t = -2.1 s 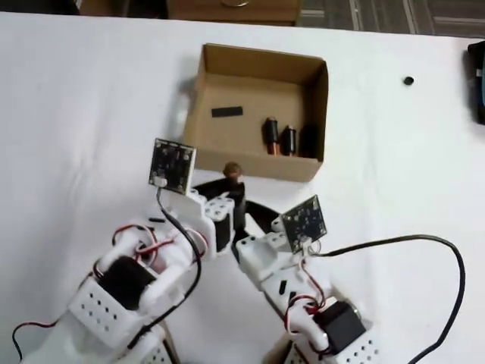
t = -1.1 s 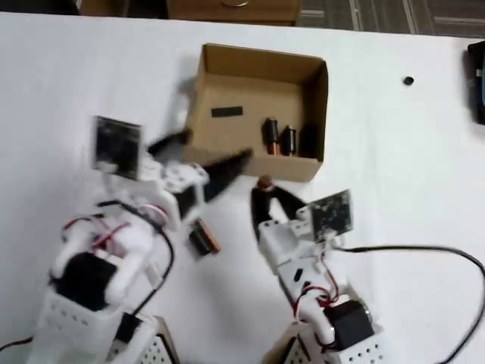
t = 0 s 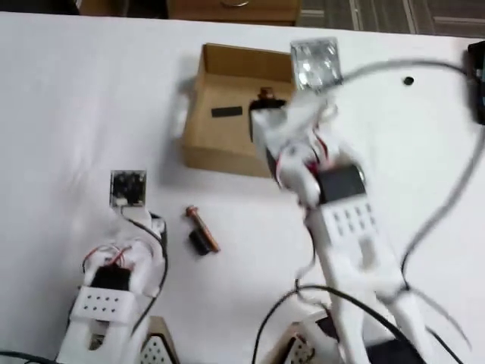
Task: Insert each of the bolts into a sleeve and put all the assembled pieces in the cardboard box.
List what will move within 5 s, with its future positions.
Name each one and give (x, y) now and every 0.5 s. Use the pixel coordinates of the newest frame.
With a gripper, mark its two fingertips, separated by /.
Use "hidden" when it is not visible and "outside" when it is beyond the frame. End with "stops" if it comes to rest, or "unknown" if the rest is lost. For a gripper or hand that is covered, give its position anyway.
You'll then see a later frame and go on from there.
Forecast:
copper-coloured bolt: (269, 112) (265, 126) (267, 134) stops
black sleeve: (268, 106) hidden hidden hidden hidden hidden hidden (270, 128) stops
copper bolt with black sleeve: hidden (273, 136) hidden (279, 136) stops
left gripper: (149, 217)/(158, 221) (149, 212)/(158, 218) (149, 212)/(158, 218) (149, 212)/(158, 218) (128, 198)/(139, 204) (110, 198)/(121, 204) (93, 203)/(105, 209) (78, 207)/(91, 213) stops
right gripper: (255, 104)/(278, 102) (257, 122)/(275, 120) (258, 134)/(277, 131) (258, 131)/(280, 127) (261, 123)/(283, 119) (239, 158)/(260, 151) (207, 209)/(228, 198) (185, 244)/(205, 230) (187, 246)/(207, 233) (190, 246)/(209, 236) (193, 241)/(207, 232)

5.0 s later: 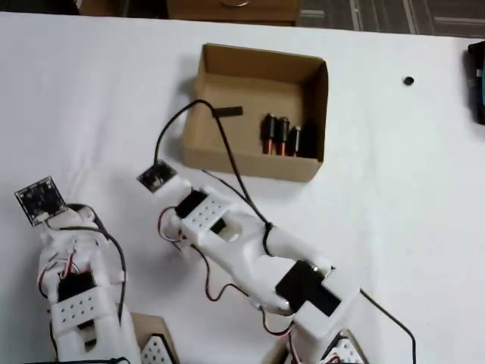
copper-coloured bolt: hidden (206, 227) (206, 227) (206, 227) (206, 227) (205, 228) (205, 229) (207, 202) (211, 162) (215, 126) (227, 136)
black sleeve: hidden hidden (305, 140) (330, 142) (329, 134) (329, 130) (328, 126) (328, 138) (329, 158) (326, 179) (269, 221)
left gripper: (76, 208)/(88, 214) (94, 194)/(105, 199) (133, 171)/(144, 175) (161, 168)/(175, 174) (183, 192)/(200, 195) (186, 205)/(204, 203) (190, 219)/(209, 211) (197, 193)/(214, 187) (206, 148)/(220, 147) (214, 106)/(226, 110) (224, 111)/(237, 114)
right gripper: (192, 244)/(207, 236) (221, 190)/(237, 182) (297, 145)/(314, 140) (320, 141)/(339, 139) (320, 135)/(338, 133) (319, 132)/(337, 130) (318, 128)/(336, 126) (317, 140)/(337, 138) (317, 161)/(338, 158) (312, 183)/(335, 179) (257, 227)/(277, 220)

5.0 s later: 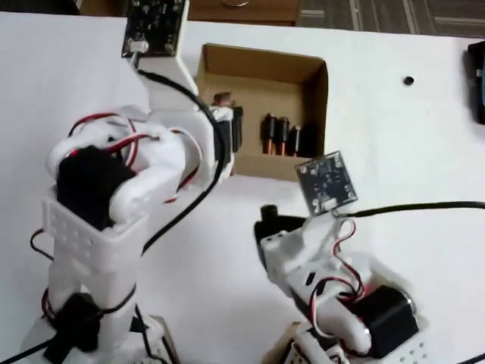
copper-coloured bolt: (227, 134) (215, 162) (211, 184) (211, 187) (218, 188) (223, 197) (230, 218) (235, 231) (245, 232) (261, 226) (292, 180)
black sleeve: (271, 220) (246, 237) (234, 243) (236, 234) (238, 233) (234, 235) (235, 235) (236, 234) (244, 226) (259, 218) (290, 173)
left gripper: (225, 108)/(238, 111) (208, 146)/(221, 151) (202, 169)/(216, 173) (202, 171)/(216, 175) (208, 173)/(222, 176) (212, 182)/(226, 186) (220, 201)/(239, 207) (224, 214)/(240, 221) (230, 217)/(247, 228) (201, 168)/(253, 188) (159, 170)/(179, 180)
right gripper: (258, 225)/(279, 219) (236, 245)/(254, 236) (224, 250)/(243, 241) (227, 240)/(245, 231) (227, 238)/(246, 230) (224, 241)/(243, 232) (226, 241)/(244, 232) (227, 240)/(245, 232) (234, 230)/(252, 222) (250, 220)/(268, 214) (276, 174)/(299, 171)

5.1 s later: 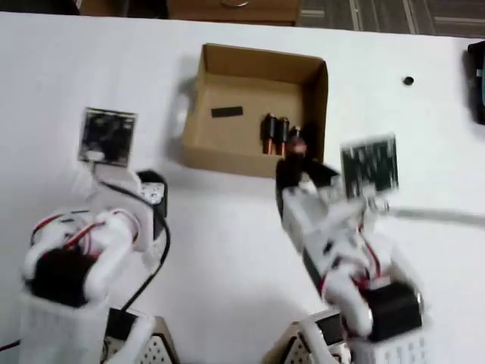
copper-coloured bolt: (299, 169) (283, 156) (267, 144) (255, 133) stops
black sleeve: (296, 162) hidden hidden hidden (254, 128) stops
left gripper: (150, 174)/(161, 180) (152, 194)/(163, 200) (155, 214)/(164, 220) (157, 230)/(166, 236) (157, 230)/(166, 236) (157, 230)/(166, 236) (156, 228)/(165, 235) (155, 226)/(165, 233) (154, 223)/(164, 231) (154, 226)/(164, 234) (154, 228)/(164, 236)
right gripper: (282, 163)/(306, 160) (269, 152)/(291, 149) (256, 141)/(276, 138) (244, 132)/(264, 129) (246, 129)/(268, 123) (274, 114)/(297, 108) (294, 135)/(315, 131) (299, 184)/(317, 180) (303, 232)/(318, 230) (300, 253)/(312, 251) (300, 253)/(312, 251)

